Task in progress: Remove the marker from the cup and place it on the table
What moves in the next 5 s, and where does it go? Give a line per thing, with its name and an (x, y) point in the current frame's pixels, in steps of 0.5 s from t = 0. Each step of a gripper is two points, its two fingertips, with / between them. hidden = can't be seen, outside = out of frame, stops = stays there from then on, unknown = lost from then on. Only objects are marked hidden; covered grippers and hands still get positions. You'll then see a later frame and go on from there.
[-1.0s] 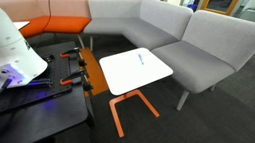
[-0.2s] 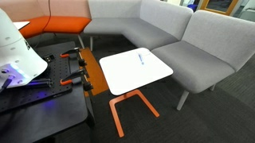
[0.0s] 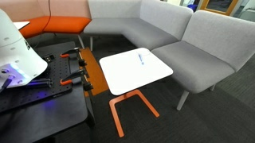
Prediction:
blue and white marker: (141, 58) (141, 58) (141, 58) (141, 58) (141, 58) (141, 58) (141, 58) (142, 57) (145, 52) (146, 39) (134, 38)
clear plastic cup: (143, 57) (143, 57) (143, 57) (143, 57) (143, 57) (143, 57) (143, 57) (144, 56) (147, 55) (149, 54) (149, 54)
gripper: outside (143, 31)/(137, 25) (148, 42)/(145, 37) (148, 45)/(146, 41) (143, 50)/(142, 47) (142, 53)/(140, 49) (140, 54)/(139, 50) (139, 55)/(139, 53) (144, 48)/(143, 46) (146, 31)/(145, 30) (128, 29)/(128, 28)

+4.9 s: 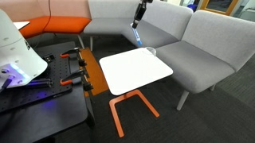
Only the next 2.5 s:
blue and white marker: (136, 35) (129, 48) (125, 59) (126, 65) (129, 69) (131, 70)
gripper: (134, 28)/(134, 28) (122, 40)/(123, 39) (118, 54)/(119, 54) (124, 60)/(127, 59) (126, 64)/(128, 64) (126, 64)/(135, 63)

